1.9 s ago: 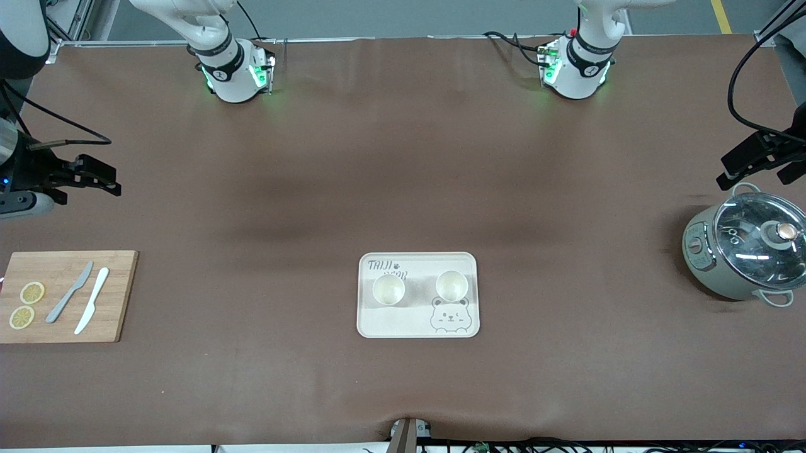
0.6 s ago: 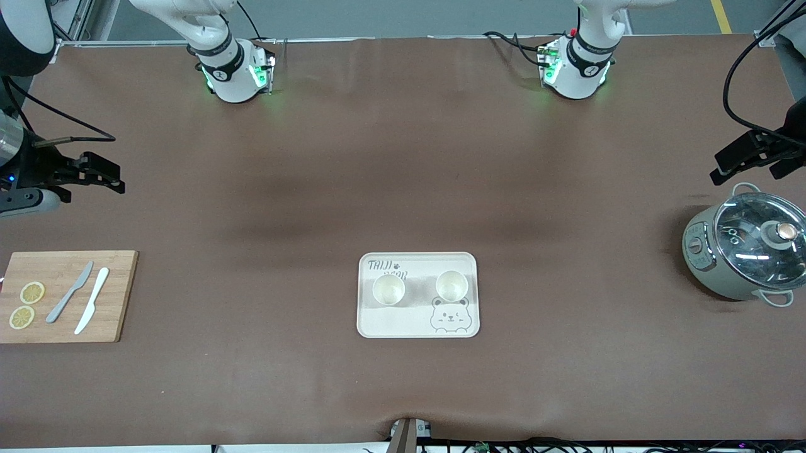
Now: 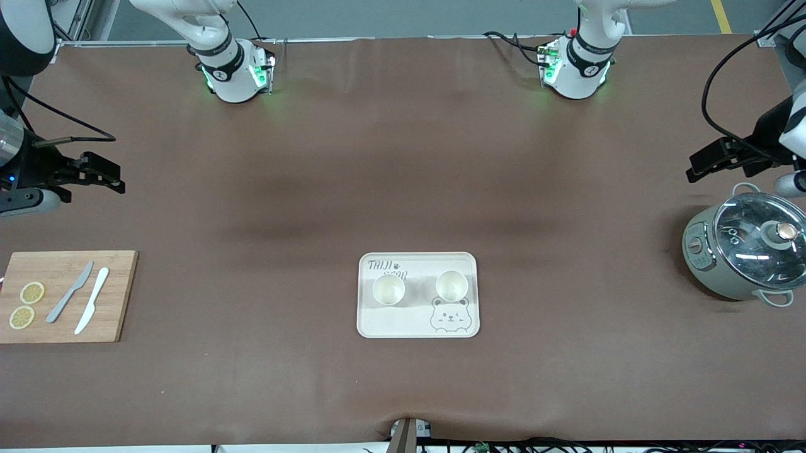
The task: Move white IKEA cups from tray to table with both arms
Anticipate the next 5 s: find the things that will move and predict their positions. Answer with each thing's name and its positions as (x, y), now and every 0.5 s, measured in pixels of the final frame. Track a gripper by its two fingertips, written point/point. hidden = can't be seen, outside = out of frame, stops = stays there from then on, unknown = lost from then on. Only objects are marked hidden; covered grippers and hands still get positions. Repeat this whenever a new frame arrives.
white cup: (452, 286) (452, 286) (452, 286) (452, 286) (452, 286) (452, 286) (452, 286) (452, 286) (452, 286) (458, 288) (482, 298)
robot's left gripper: (690, 178)/(742, 173) (632, 201)/(677, 190) (571, 235)/(609, 217) (516, 259)/(554, 242) (484, 264)/(520, 250) (469, 276)/(502, 262) (458, 285)/(489, 270) (454, 286)/(483, 271) (462, 283)/(472, 278) (463, 283)/(464, 282) (491, 291)/(492, 291)
robot's right gripper: (73, 198)/(122, 189) (74, 198)/(123, 189) (75, 198)/(124, 189) (76, 198)/(125, 189) (76, 198)/(125, 189) (130, 211)/(177, 207) (219, 236)/(261, 239) (303, 251)/(341, 256) (332, 262)/(369, 267) (340, 277)/(376, 280) (345, 286)/(380, 289)

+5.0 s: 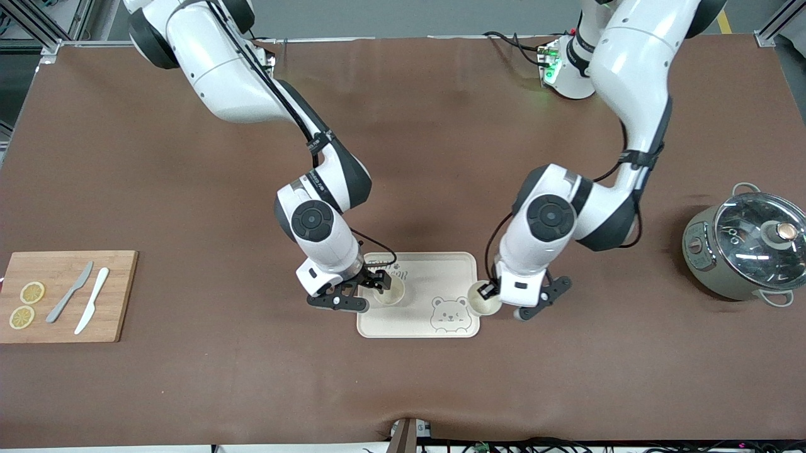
white cup: (389, 289) (389, 289) (389, 289) (390, 289) (393, 285) (380, 282) (312, 278) (230, 272) (196, 272) (201, 274) (212, 276)
white cup: (484, 298) (536, 288) (594, 292) (628, 297) (639, 302) stops
robot's left gripper: (495, 291)/(496, 290) (549, 282)/(550, 281) (614, 286)/(615, 286) (645, 290)/(646, 290) (659, 296)/(660, 295) (653, 298)/(654, 298) (647, 302)/(660, 293) (650, 312)/(678, 292) (686, 309)/(720, 289) (694, 273)/(737, 256) (702, 234)/(752, 223)
robot's right gripper: (345, 287)/(380, 290) (355, 284)/(389, 286) (359, 286)/(389, 287) (371, 288)/(382, 289) (382, 288)/(383, 288) (374, 287)/(375, 287) (301, 281)/(302, 281) (209, 278)/(211, 277) (176, 279)/(177, 279) (202, 282)/(203, 281) (210, 285)/(211, 284)

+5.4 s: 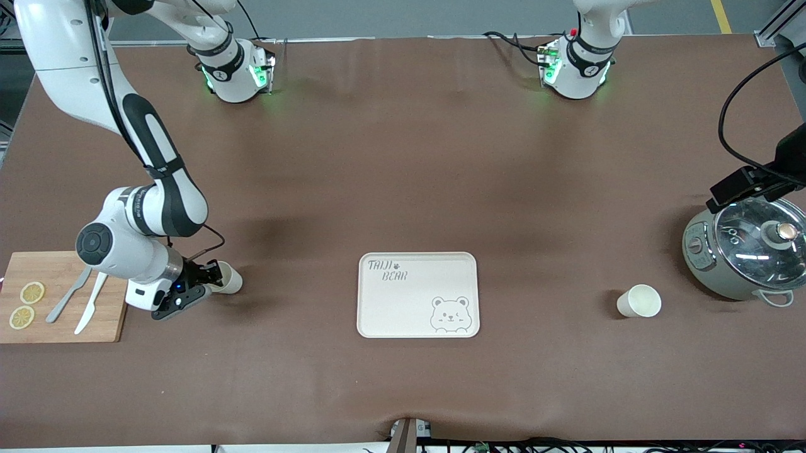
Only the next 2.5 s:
robot's left gripper: (712, 210)/(763, 199) (731, 205)/(784, 196) (730, 205)/(782, 195) (737, 196)/(789, 186) (712, 186)/(766, 181) (721, 188)/(774, 182)
robot's right gripper: (207, 289)/(218, 283) (182, 299)/(215, 282) (147, 269)/(188, 256) (96, 214)/(144, 204) (22, 168)/(79, 163) (25, 168)/(82, 163)

